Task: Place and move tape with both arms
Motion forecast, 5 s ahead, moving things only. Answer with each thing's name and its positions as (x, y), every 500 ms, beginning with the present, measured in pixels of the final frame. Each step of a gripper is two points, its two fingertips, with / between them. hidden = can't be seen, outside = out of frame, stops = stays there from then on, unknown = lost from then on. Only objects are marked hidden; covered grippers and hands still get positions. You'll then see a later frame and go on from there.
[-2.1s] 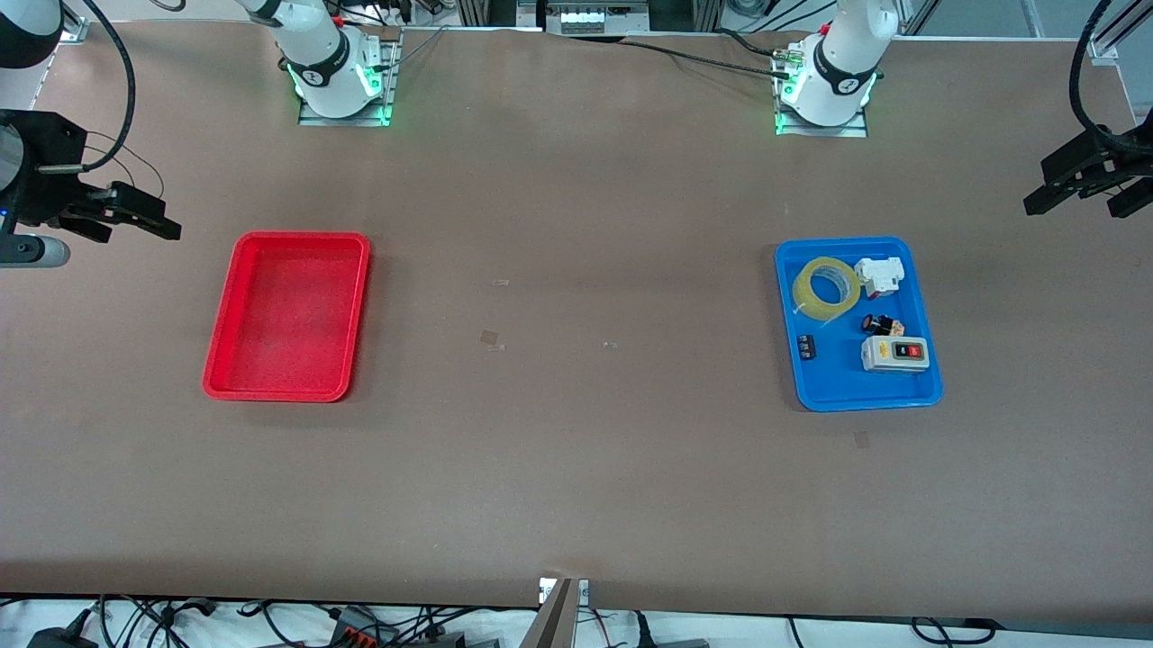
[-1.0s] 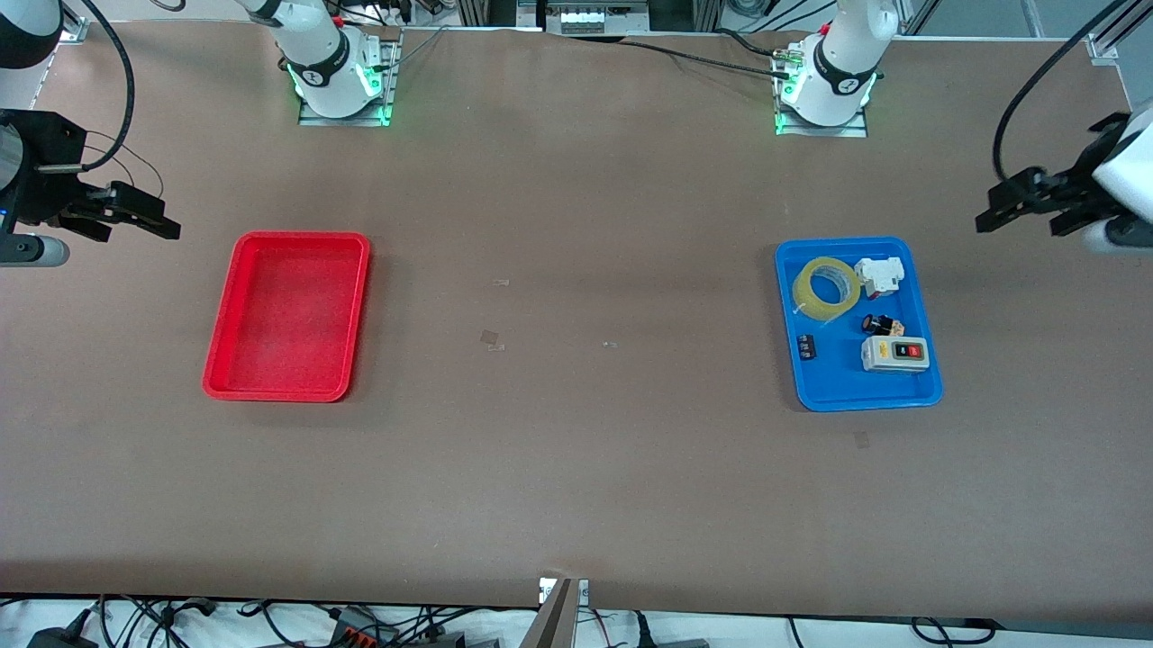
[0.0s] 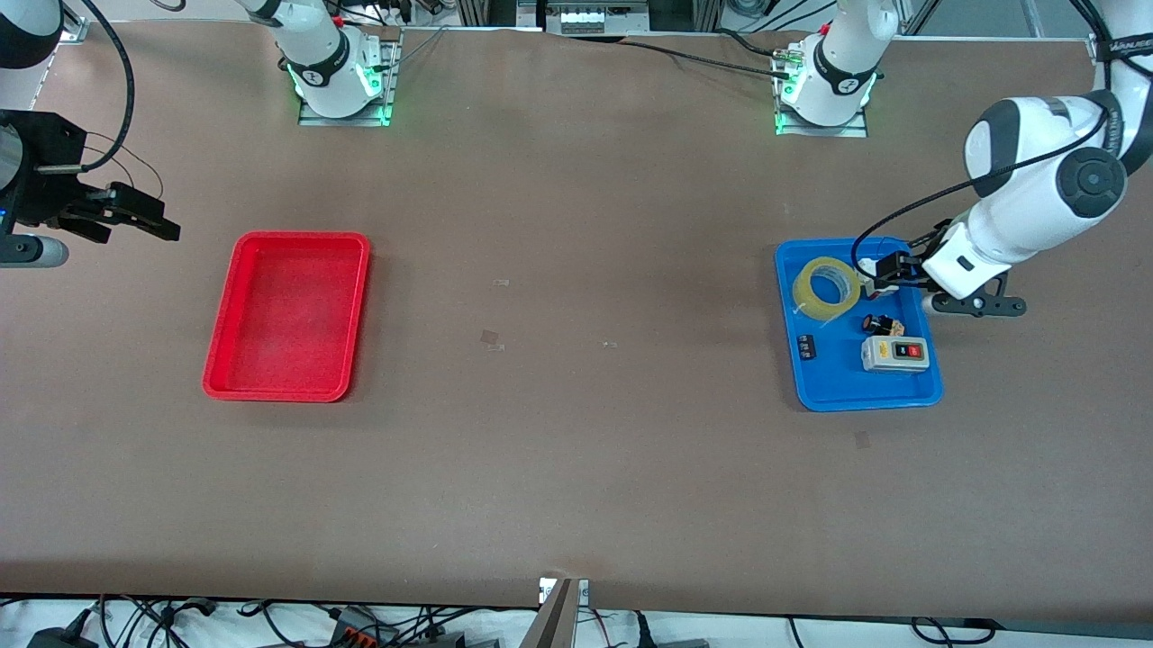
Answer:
yellow tape roll: (827, 288) (827, 288) (827, 288) (827, 289) (828, 291) (808, 295) (663, 309) (566, 315) stops
robot's left gripper: (882, 282)/(936, 285) (860, 288)/(909, 290) (839, 293)/(884, 294) (836, 287)/(879, 288) (847, 284)/(856, 284) (845, 291)/(855, 290) (680, 299)/(689, 295) (583, 300)/(591, 295) (574, 315)/(614, 294) (695, 306)/(744, 277) (842, 284)/(898, 264)
robot's right gripper: (97, 232)/(166, 231) (96, 233)/(165, 232) (96, 233)/(165, 232) (96, 233)/(165, 233) (96, 233)/(165, 233) (96, 233)/(165, 233) (103, 236)/(171, 235) (129, 247)/(195, 244) (130, 251)/(196, 249) (255, 305)/(312, 295) (438, 310)/(489, 299)

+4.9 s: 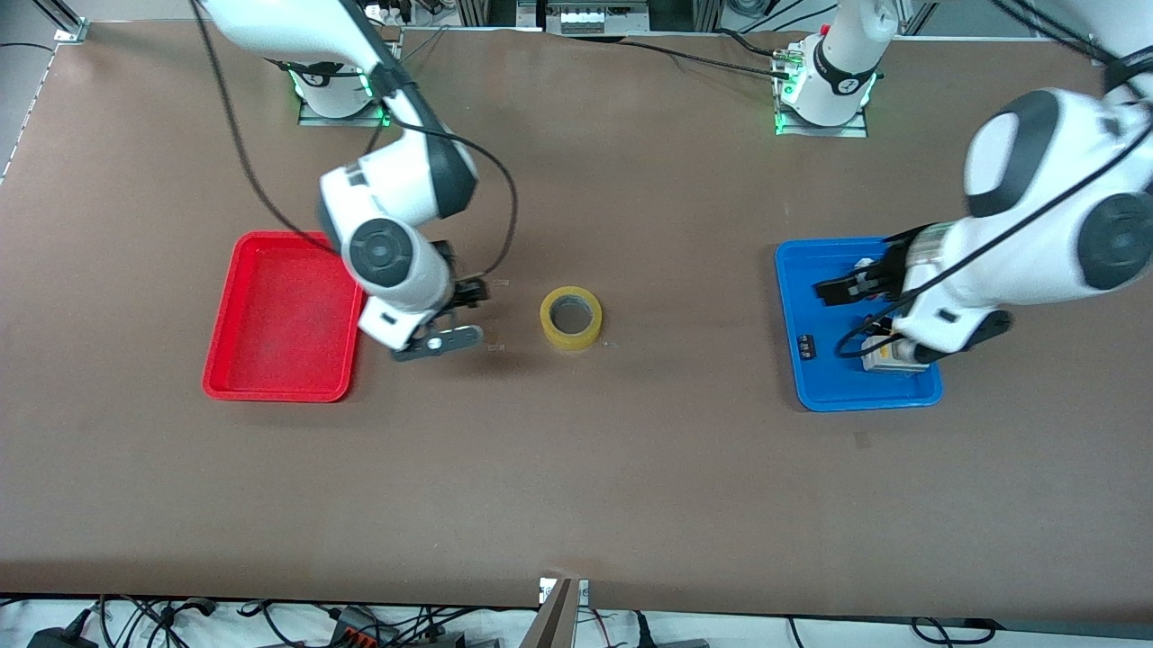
yellow tape roll: (571, 317) (571, 317) (571, 317) (557, 323) (447, 338) (319, 328) (282, 312) stops
robot's left gripper: (820, 290)/(875, 268) (965, 238)/(1030, 234) (1027, 211)/(1107, 222) (1003, 207)/(1081, 219) (1018, 189)/(1097, 199) (1017, 189)/(1095, 199) (1021, 193)/(1100, 203) (1027, 192)/(1106, 201) (1024, 189)/(1102, 194) stops
robot's right gripper: (417, 313)/(468, 301) (503, 300)/(551, 293) (522, 314)/(567, 311) (538, 317)/(550, 316) (418, 331)/(429, 332) (276, 326)/(287, 326) (245, 311)/(256, 311) (253, 315)/(265, 315) (208, 309)/(260, 309) (157, 287)/(222, 284) (105, 293)/(173, 294)

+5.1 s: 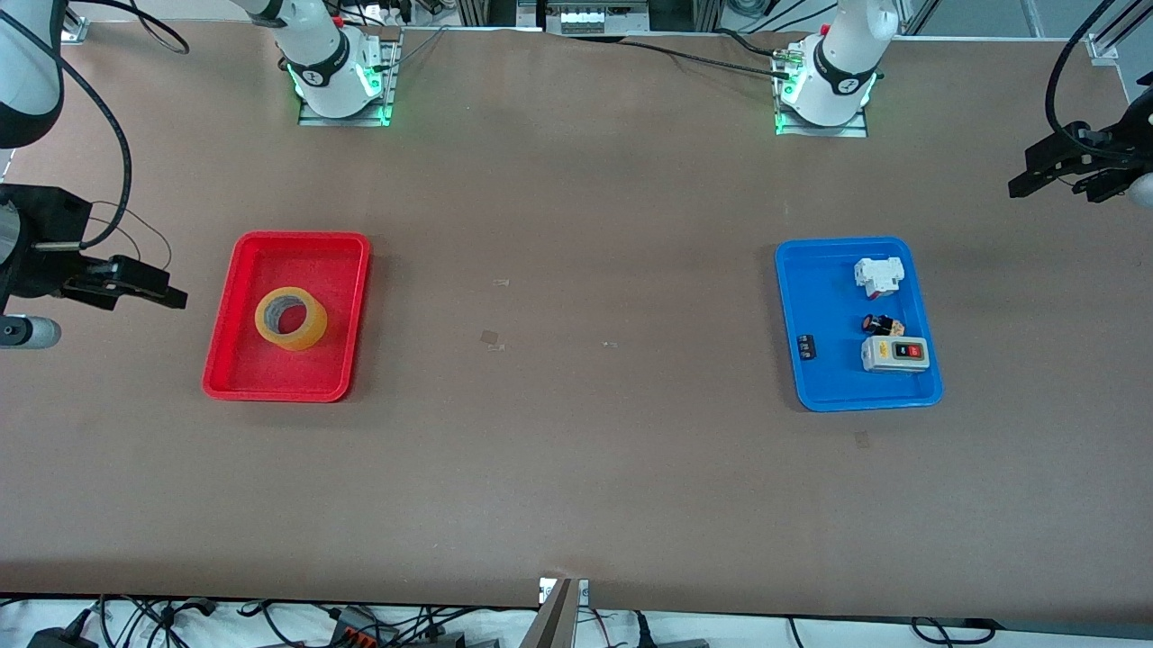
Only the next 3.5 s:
robot's right gripper: (104, 299)/(172, 300) (93, 314)/(161, 312) (102, 282)/(170, 282) (108, 242)/(176, 242) (111, 231)/(178, 231) (102, 229)/(169, 230) stops

